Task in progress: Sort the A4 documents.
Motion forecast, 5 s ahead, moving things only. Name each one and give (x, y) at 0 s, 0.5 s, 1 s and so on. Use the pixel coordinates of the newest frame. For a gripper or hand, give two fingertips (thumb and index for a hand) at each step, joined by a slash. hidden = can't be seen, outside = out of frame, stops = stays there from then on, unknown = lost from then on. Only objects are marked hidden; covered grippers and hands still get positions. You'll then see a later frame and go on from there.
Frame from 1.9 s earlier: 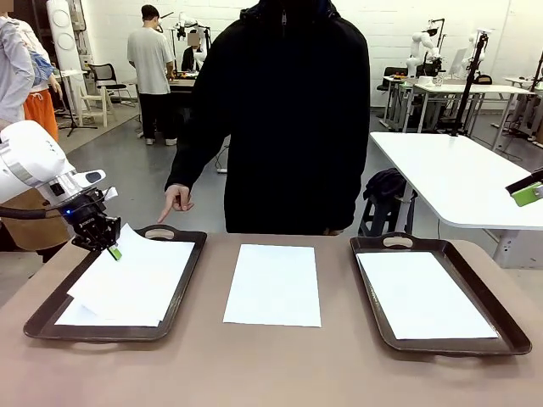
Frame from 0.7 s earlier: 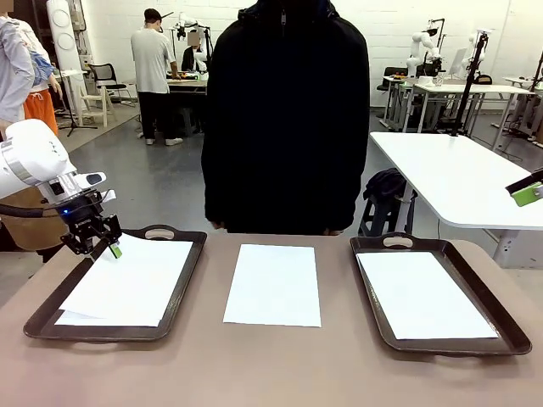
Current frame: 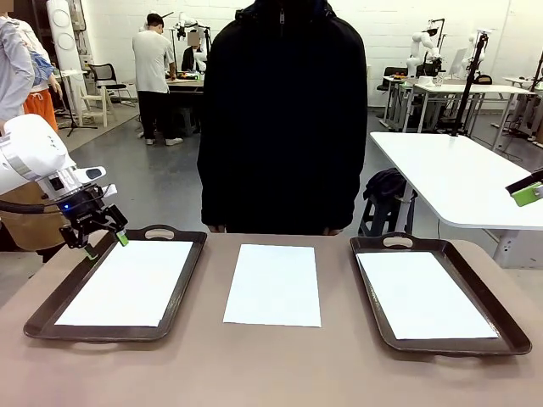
hand on the left: (221, 231)/(216, 234) (221, 232)/(215, 235) (221, 232)/(215, 235) (221, 232)/(216, 235) (224, 232)/(218, 235) (226, 232)/(219, 235) (223, 232)/(217, 235) (220, 233)/(214, 235) (218, 233)/(212, 236) (216, 217)/(220, 224) (232, 230)/(238, 244)
hand on the right: (326, 233)/(330, 236) (325, 233)/(329, 236) (324, 233)/(329, 236) (326, 233)/(330, 236) (327, 233)/(333, 236) (328, 233)/(333, 236) (327, 233)/(332, 236) (326, 234)/(330, 236) (323, 234)/(328, 237) (325, 221)/(325, 228) (316, 234)/(321, 251)
robot's left gripper: (124, 246)/(95, 258) (124, 247)/(95, 259) (124, 247)/(95, 259) (125, 247)/(96, 258) (156, 200)/(130, 194) (145, 172)/(130, 161) (109, 175)/(102, 162) (103, 177)/(97, 164) stops

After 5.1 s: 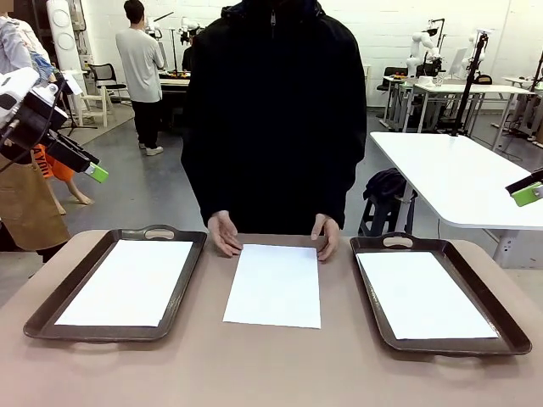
white A4 sheet: (275, 286) (272, 264) (269, 242) (271, 226) (275, 215) (279, 205) (281, 202) stops
hand on the left: (236, 234)/(242, 249) (238, 226)/(238, 235) (239, 218)/(235, 222) (242, 209)/(236, 212) (246, 199)/(240, 204) (251, 191)/(244, 197) (254, 188)/(248, 194) stops
hand on the right: (314, 237)/(320, 257) (307, 225)/(314, 238) (300, 213)/(307, 219) (301, 204)/(309, 208) (307, 198)/(315, 202) (313, 192)/(321, 197) stops

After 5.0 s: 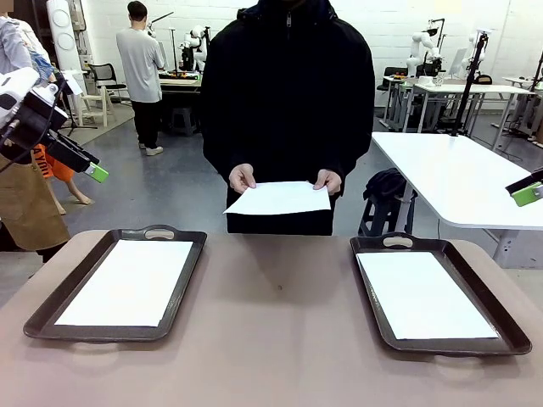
hand on the left: (255, 187)/(249, 192) (223, 195)/(212, 204) (192, 203)/(174, 216) (161, 211)/(137, 227) (160, 212)/(137, 225) (159, 212)/(137, 223) (166, 215)/(145, 228) (168, 217)/(146, 230) stops
robot's left gripper: (104, 177)/(97, 165) (104, 177)/(97, 165) (104, 177)/(97, 165) (104, 177)/(97, 165) (104, 177)/(97, 165) (125, 188)/(116, 184) (167, 189)/(159, 203) (206, 187)/(199, 207) (232, 186)/(225, 210) (247, 186)/(240, 210) (254, 187)/(247, 211)

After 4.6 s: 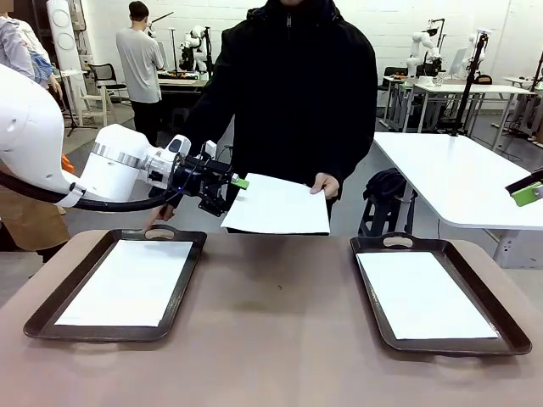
white A4 sheet: (277, 206) (278, 207) (279, 207) (280, 208) (278, 214) (277, 220) (264, 227) (261, 227) (260, 227) (238, 206) (210, 219)
hand on the right: (311, 192)/(321, 197) (312, 192)/(321, 197) (312, 192)/(321, 197) (312, 192)/(322, 197) (314, 193)/(322, 198) (316, 194)/(322, 200) (326, 210)/(322, 203) (331, 226)/(333, 228) (327, 233)/(332, 236) stops
robot's left gripper: (249, 186)/(242, 211) (255, 187)/(248, 212) (263, 196)/(259, 212) (262, 199)/(261, 204) (261, 201)/(261, 202) (261, 201)/(261, 201) (261, 201)/(261, 201) (261, 201)/(261, 201) (260, 201)/(260, 201) (240, 179)/(240, 179) (196, 172)/(196, 172)

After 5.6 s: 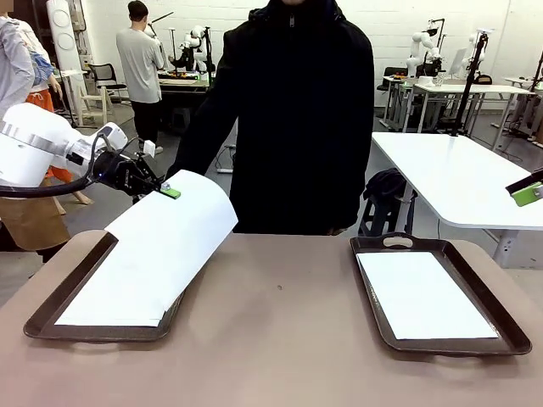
white A4 sheet: (176, 235) (166, 242) (158, 252) (150, 262) (142, 266) (135, 267) (131, 272) (134, 274) (135, 275) (133, 279) (131, 279)
robot's left gripper: (179, 197)/(179, 197) (169, 204)/(169, 204) (162, 219)/(161, 219) (149, 229)/(149, 230) (136, 237)/(136, 237) (125, 241)/(125, 241) (121, 250)/(121, 250) (124, 259)/(123, 259) (121, 255)/(121, 255) (118, 265)/(118, 265) (121, 264)/(113, 267)

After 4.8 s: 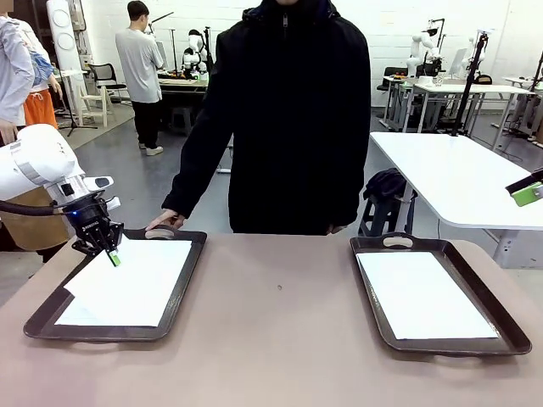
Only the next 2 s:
hand on the left: (176, 226)/(146, 230) (176, 223)/(148, 225) (224, 220)/(219, 220) (221, 223)/(214, 226) (217, 226)/(210, 231)
hand on the right: (328, 231)/(333, 233) (328, 230)/(333, 232) (322, 232)/(327, 234) (320, 233)/(325, 235) (317, 234)/(323, 237)
robot's left gripper: (117, 266)/(115, 267) (125, 260)/(107, 267) (124, 253)/(93, 264) stops

